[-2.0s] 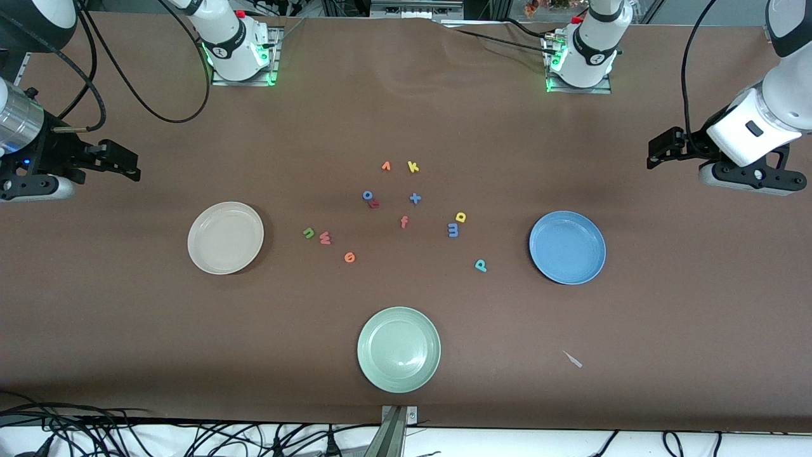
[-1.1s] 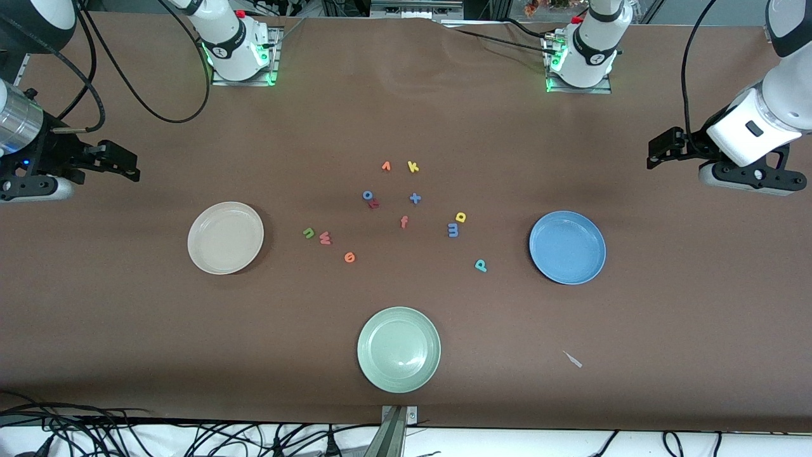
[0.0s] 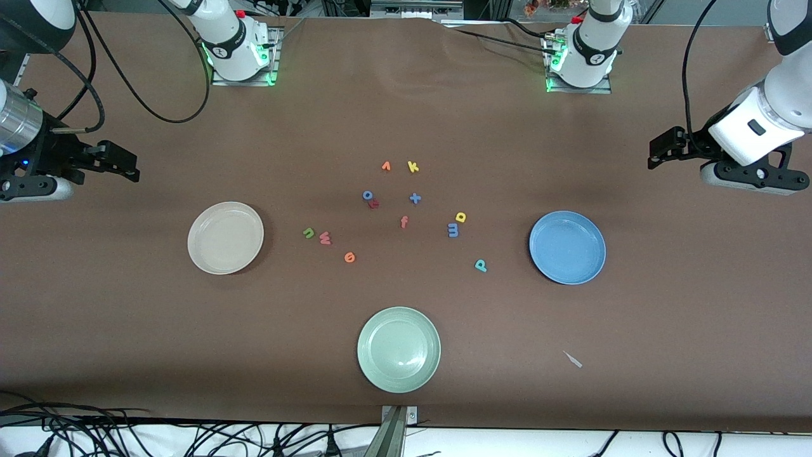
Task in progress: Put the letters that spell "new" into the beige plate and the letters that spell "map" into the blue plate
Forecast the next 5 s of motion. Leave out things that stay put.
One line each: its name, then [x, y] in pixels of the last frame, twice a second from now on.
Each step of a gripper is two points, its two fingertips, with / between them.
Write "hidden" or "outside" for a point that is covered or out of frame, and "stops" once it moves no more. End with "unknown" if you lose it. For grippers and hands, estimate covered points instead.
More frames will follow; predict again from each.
robot's left gripper: [649, 164]/[697, 171] [639, 169]/[685, 177] [594, 185]/[636, 195] [519, 226]/[558, 227] [494, 249]/[530, 245] [508, 254]/[544, 249] [516, 254]/[552, 248] stops

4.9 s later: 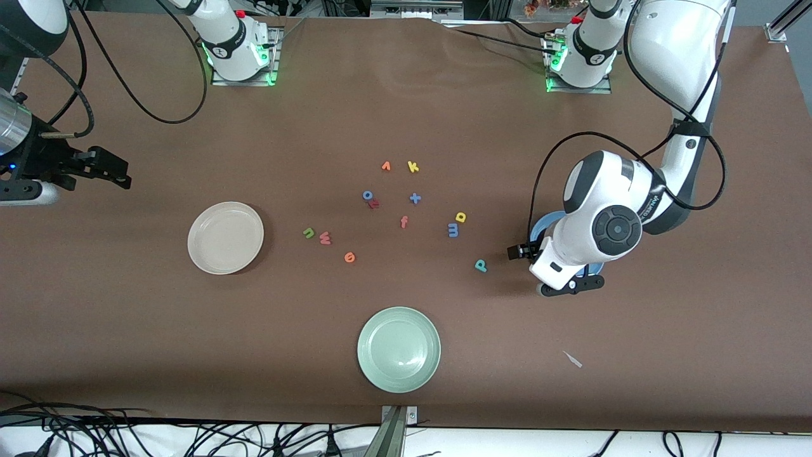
robot's left gripper: [515, 252]/[551, 246] [514, 252]/[550, 246] [499, 249]/[534, 245] [471, 249]/[505, 247] [467, 257]/[497, 258] [468, 266]/[489, 266] [473, 265]/[483, 266] [494, 264]/[504, 265] [515, 266]/[526, 267] [538, 264]/[549, 266] [562, 263]/[573, 265]
robot's right gripper: [76, 185]/[127, 184] [71, 185]/[121, 184] [71, 185]/[121, 185] [71, 185]/[121, 184] [74, 185]/[124, 184] [94, 188]/[144, 184] [141, 200]/[187, 193] [237, 215]/[275, 209] [269, 218]/[304, 211] [286, 231]/[317, 222] [292, 236]/[321, 225]

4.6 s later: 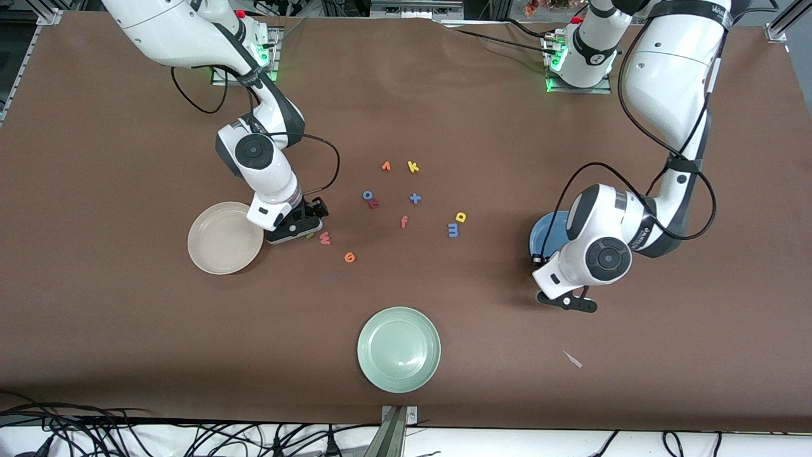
green letter n: [308, 232] hidden hidden hidden hidden hidden [221, 250] [221, 250] hidden hidden hidden
robot's left gripper: [545, 264]/[555, 266] [564, 261]/[575, 263] [561, 256]/[580, 260] [557, 257]/[591, 263] [535, 254]/[570, 258] [493, 244]/[527, 240] [439, 230]/[472, 224] [435, 229]/[467, 228] [444, 229]/[461, 230] [451, 232]/[461, 233] [483, 238]/[494, 239]
robot's right gripper: [288, 233]/[318, 223] [294, 236]/[321, 226] [298, 237]/[318, 230] [300, 240]/[309, 237] [242, 247]/[252, 242] [218, 244]/[243, 234] [304, 237]/[329, 230] [310, 246]/[334, 240] [320, 242]/[338, 238] [301, 253]/[310, 251] [220, 244]/[231, 240]

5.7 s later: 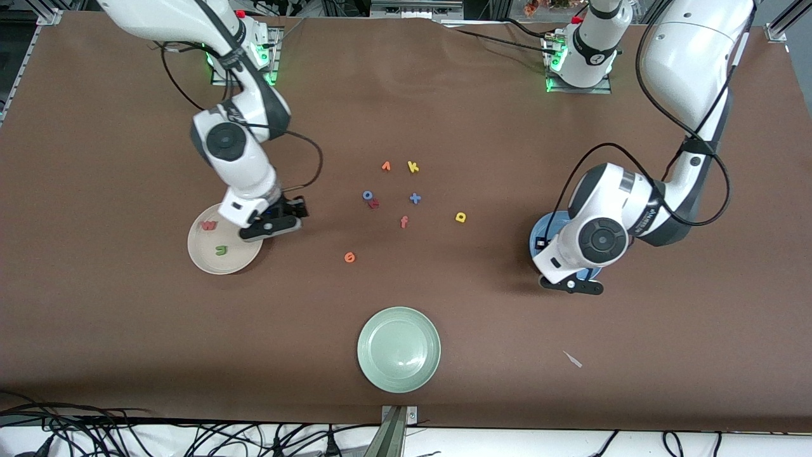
orange letter e: [349, 258] [349, 258] hidden hidden hidden hidden hidden [239, 217] stops
robot's left gripper: [551, 245]/[562, 247] [552, 246]/[564, 247] [553, 245]/[565, 247] [554, 244]/[572, 245] [547, 251]/[582, 250] [488, 247]/[521, 235] [440, 230]/[469, 213] [441, 229]/[468, 211] [441, 230]/[467, 210] [439, 223]/[464, 205] [442, 223]/[462, 209]
robot's right gripper: [269, 230]/[297, 223] [319, 247]/[346, 242] [333, 255]/[357, 251] [339, 257]/[352, 255] [339, 259]/[348, 257] [304, 256]/[314, 254] [225, 215]/[241, 212] [202, 205]/[241, 199] [165, 195]/[211, 192] [141, 158]/[189, 151] [111, 150]/[159, 145]

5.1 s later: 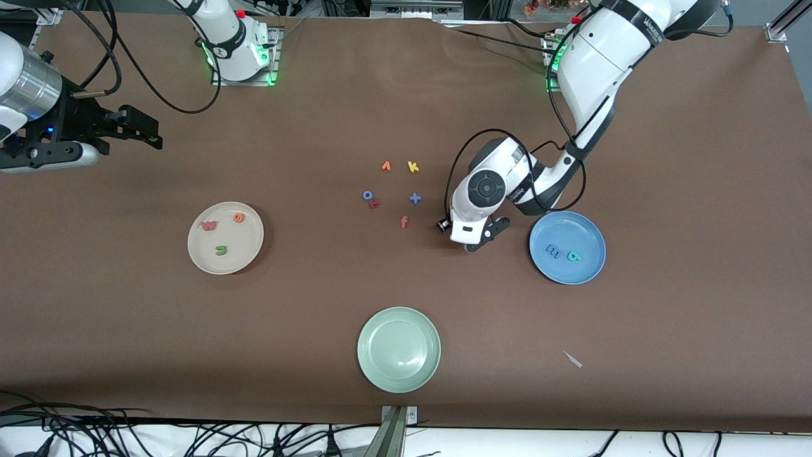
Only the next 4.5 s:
robot's left gripper: [443, 224]/[463, 209] [447, 222]/[461, 211] [450, 219]/[458, 213] [481, 219]/[490, 213] [561, 236]/[572, 232] [550, 231]/[579, 224] [569, 225]/[610, 215] [585, 221]/[632, 217] [621, 209]/[671, 214] [665, 184]/[719, 191]
robot's right gripper: [109, 149]/[158, 144] [96, 145]/[147, 141] [89, 145]/[141, 141] [86, 145]/[140, 142] stops

